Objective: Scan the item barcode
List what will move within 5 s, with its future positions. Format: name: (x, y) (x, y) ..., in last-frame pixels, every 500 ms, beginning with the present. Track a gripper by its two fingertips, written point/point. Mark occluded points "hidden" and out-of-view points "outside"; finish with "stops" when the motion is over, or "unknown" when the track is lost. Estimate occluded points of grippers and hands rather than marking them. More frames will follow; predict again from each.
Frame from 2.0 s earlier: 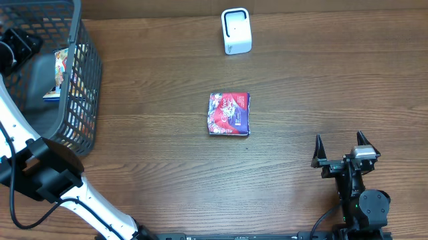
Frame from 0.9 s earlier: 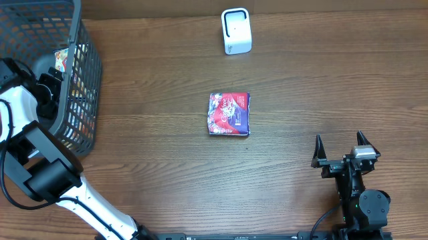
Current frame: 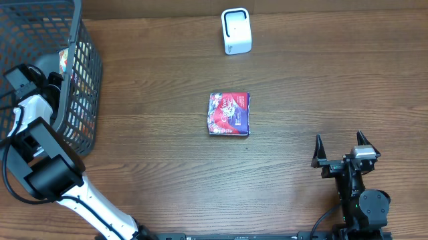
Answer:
yellow snack bag with blue edges: (68, 75) (56, 52) (28, 28) (137, 58) (223, 89) (255, 106) (260, 112) (263, 115) stops
white tube with gold cap: (76, 115) (84, 107) (84, 107) hidden (84, 107) (84, 107) (84, 107) (84, 107) (84, 107) (82, 110) (81, 115)
robot's left gripper: (74, 83)/(74, 83) (44, 53)/(44, 53) (9, 21)/(9, 21) (126, 47)/(126, 47) (214, 79)/(214, 79) (252, 100)/(259, 101) (228, 74)/(256, 73) (122, 31)/(158, 19) (4, 85)/(28, 52) (17, 127)/(38, 95) (10, 144)/(30, 112)

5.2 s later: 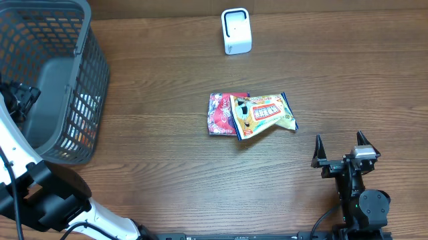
white tube with gold cap: (80, 117) (80, 117) (80, 117) (77, 118) (72, 119) hidden (39, 100) (21, 52) (134, 19) (247, 53) (298, 91)
small orange packet: (81, 135) (81, 135) (81, 135) (81, 135) (82, 133) (85, 129) (86, 123) (84, 123) hidden (84, 123) (84, 123)
robot's left gripper: (14, 136)/(34, 104) (30, 131)/(52, 103) (49, 133)/(66, 118) (68, 140)/(87, 125) (62, 142)/(77, 131) (66, 135)/(67, 135) (42, 101)/(42, 101) (15, 46)/(15, 46) (135, 10)/(135, 10) (253, 55)/(253, 55) (295, 100)/(295, 100)

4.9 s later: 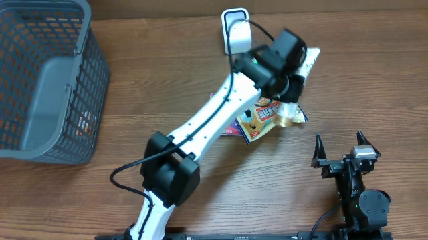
white tube with gold cap: (297, 85) (302, 116) (322, 125) stops
small orange packet: (84, 123) (84, 123) (84, 123) (84, 123) (84, 123) (84, 123) (84, 123) (84, 123) (84, 123) (86, 120) (69, 106)
robot's left gripper: (293, 93)/(293, 93) (283, 103)/(298, 105) (281, 82)/(305, 86) (171, 42)/(211, 39) (10, 79)/(42, 47) (7, 106)/(33, 74) (15, 133)/(40, 103) (53, 137)/(76, 114) (70, 137)/(87, 119) (77, 140)/(91, 126) (85, 134)/(85, 134)

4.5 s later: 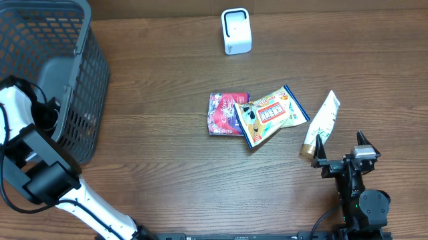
small orange packet: (86, 120) (69, 106) (49, 84) (23, 50) (139, 40) hidden hidden (253, 119) stops
pink and purple Carefree pack: (229, 114) (229, 114) (229, 114) (229, 114) (229, 114) (229, 114) (229, 114) (226, 112) (221, 110) (218, 110) (209, 110)
robot's left gripper: (77, 140)/(91, 126) (85, 134)/(85, 134) (57, 86)/(57, 86) (32, 58)/(32, 57) (152, 53)/(152, 53) (233, 105)/(233, 105) (265, 125)/(267, 126) (242, 117)/(272, 121) (204, 83)/(238, 80) (215, 101)/(219, 101) (200, 110)/(200, 110)

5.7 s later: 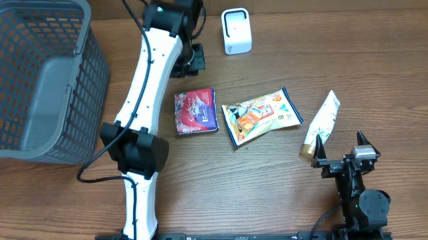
robot's left gripper: (185, 76)/(193, 75) (160, 65)/(197, 60) (103, 56)/(104, 56) (107, 62)/(107, 62) (95, 59)/(95, 59) (87, 61)/(87, 61) (85, 51)/(111, 34) (136, 67)/(170, 56) (197, 98)/(232, 102) stops
robot's right gripper: (318, 135)/(357, 132) (318, 135)/(357, 132) (318, 135)/(357, 132) (318, 135)/(357, 132) (318, 135)/(357, 132) (318, 135)/(357, 132) (318, 135)/(357, 132) (318, 135)/(357, 132) (318, 135)/(357, 132) (318, 135)/(357, 132) (289, 155)/(319, 132)

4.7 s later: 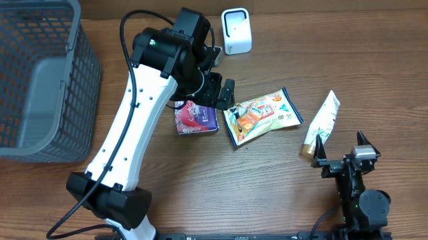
white tube with gold cap: (322, 125) (322, 125) (321, 126) (321, 126) (321, 126) (321, 126) (321, 126) (321, 126) (317, 124) (311, 122) (305, 124)
robot's right gripper: (318, 135)/(356, 132) (283, 170)/(310, 138) (299, 139)/(332, 123) (286, 129)/(313, 128) (314, 108)/(341, 120) (315, 118)/(339, 133) (317, 125)/(339, 139) (316, 122)/(332, 133) (314, 126)/(321, 131) (312, 123)/(327, 134) (295, 124)/(311, 130)

